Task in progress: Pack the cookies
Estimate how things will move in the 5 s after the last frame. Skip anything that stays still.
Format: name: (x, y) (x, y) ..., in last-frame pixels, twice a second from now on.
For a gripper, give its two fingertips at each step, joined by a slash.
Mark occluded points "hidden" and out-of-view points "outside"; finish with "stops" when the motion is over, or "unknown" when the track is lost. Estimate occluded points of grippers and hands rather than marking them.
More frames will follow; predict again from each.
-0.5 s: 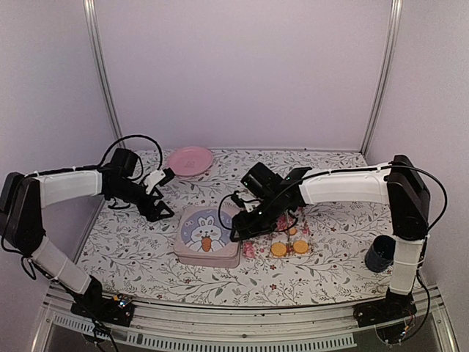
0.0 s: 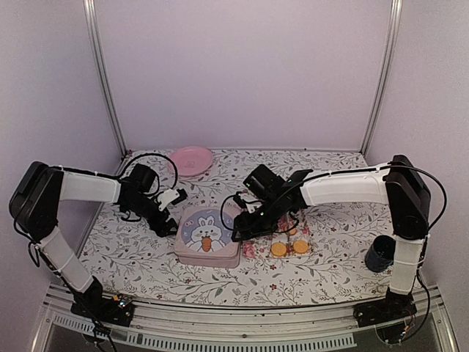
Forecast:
robot's left gripper: (168, 215)/(179, 232) (170, 213)/(181, 231) (170, 209)/(181, 226) (164, 196)/(177, 215) (182, 204)/(192, 219) (173, 182)/(185, 199) (123, 189)/(142, 195) (116, 182)/(138, 185) (111, 180)/(133, 182) (115, 184)/(138, 189) (110, 198)/(134, 202)
robot's right gripper: (234, 239)/(250, 236) (236, 237)/(251, 234) (238, 238)/(252, 236) (244, 222)/(259, 220) (237, 217)/(250, 216) (238, 204)/(261, 202) (307, 148)/(331, 152) (352, 172)/(377, 178) (357, 179)/(383, 183) (361, 184)/(386, 187) (360, 178)/(385, 181)

